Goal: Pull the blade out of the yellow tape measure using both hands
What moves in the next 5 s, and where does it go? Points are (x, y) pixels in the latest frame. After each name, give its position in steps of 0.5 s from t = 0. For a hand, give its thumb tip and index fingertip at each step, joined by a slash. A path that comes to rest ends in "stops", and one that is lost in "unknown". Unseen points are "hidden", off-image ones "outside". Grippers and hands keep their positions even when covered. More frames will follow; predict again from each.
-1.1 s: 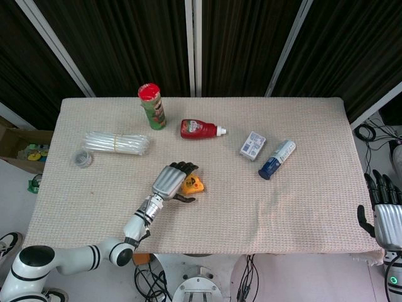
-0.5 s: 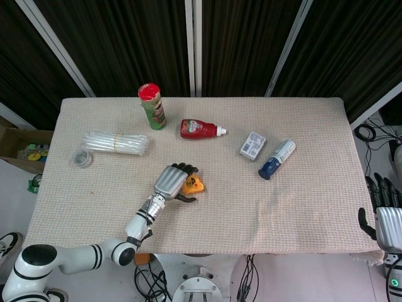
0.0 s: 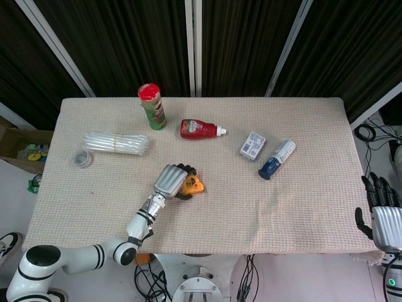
yellow tape measure: (192, 184) (193, 181) (203, 169) (217, 167) (219, 165) (219, 165) (220, 165) (220, 166) (220, 167) (220, 167) (212, 171)
left robot hand: (192, 196)/(195, 173) (193, 192)/(198, 170) (205, 181)/(207, 157) (220, 180)/(219, 155) (223, 177)/(220, 153) (223, 177)/(220, 152) (224, 178)/(221, 153) (224, 178)/(221, 153) (225, 179)/(222, 154) (224, 180)/(221, 155) (217, 182)/(214, 158)
right robot hand: (358, 208)/(362, 176) (358, 208)/(362, 176) (325, 204)/(338, 169) (262, 179)/(263, 155) (237, 176)/(237, 155) (232, 175)/(234, 155) (231, 172)/(232, 156) (231, 170)/(232, 159) (233, 167)/(233, 164) (234, 165)/(234, 162) (254, 155)/(253, 152)

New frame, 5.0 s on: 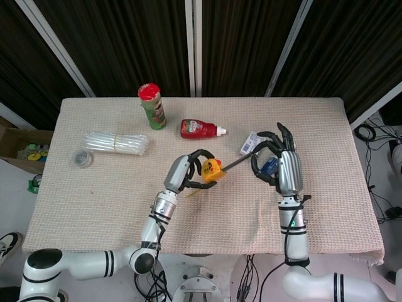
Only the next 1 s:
yellow tape measure: (212, 171) (188, 179) (175, 183)
left robot hand: (217, 182)/(214, 158) (192, 191)/(192, 167) (178, 195)/(178, 172)
right robot hand: (254, 155)/(253, 152) (290, 149)/(291, 145) (314, 148)/(315, 144)

